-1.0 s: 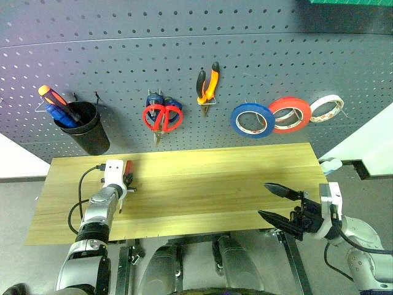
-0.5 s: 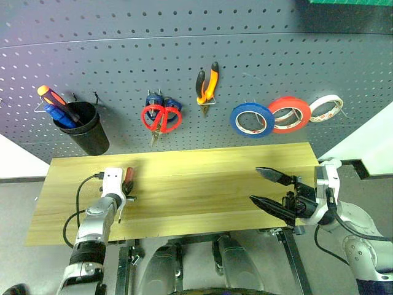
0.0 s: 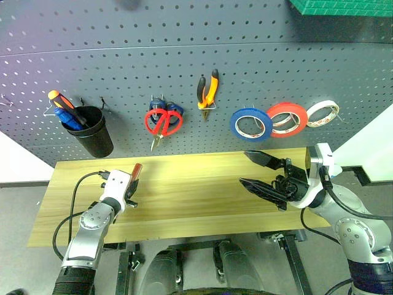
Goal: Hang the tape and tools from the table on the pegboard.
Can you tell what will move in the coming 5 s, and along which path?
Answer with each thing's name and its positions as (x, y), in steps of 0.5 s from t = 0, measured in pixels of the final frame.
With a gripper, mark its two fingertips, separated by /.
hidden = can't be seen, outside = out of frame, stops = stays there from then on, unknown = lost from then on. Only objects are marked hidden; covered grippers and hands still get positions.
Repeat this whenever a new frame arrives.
red-handled screwdriver: (131, 183) (133, 173) (120, 151) (109, 115) (96, 83) (85, 74) (96, 91) hidden hidden (111, 125) (112, 123)
left gripper: (130, 178)/(138, 179) (131, 167)/(140, 171) (117, 146)/(128, 151) (104, 108)/(119, 113) (91, 75)/(106, 82) (80, 69)/(95, 72) (90, 87)/(103, 88) (107, 87)/(132, 96) (135, 97)/(164, 112) (165, 159)/(185, 173) (138, 178)/(160, 184)
right gripper: (239, 179)/(244, 152) (238, 174)/(241, 147) (245, 166)/(248, 141) (243, 165)/(246, 142) (244, 172)/(245, 151) (249, 187)/(250, 166) (256, 196)/(257, 175) (259, 197)/(260, 176) (257, 195)/(258, 175) (239, 192)/(245, 174) (236, 178)/(255, 173)

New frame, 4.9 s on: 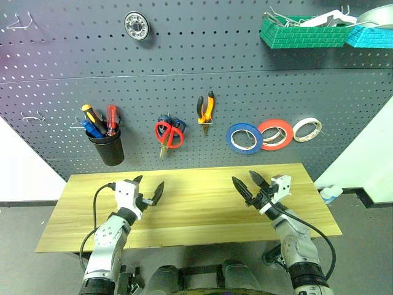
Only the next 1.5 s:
left gripper: (142, 175)/(164, 181) (120, 191)/(144, 192) (114, 202)/(140, 203) (113, 208)/(139, 209)
right gripper: (232, 176)/(249, 170) (253, 185)/(277, 184) (265, 195)/(294, 195) (262, 192)/(291, 192)

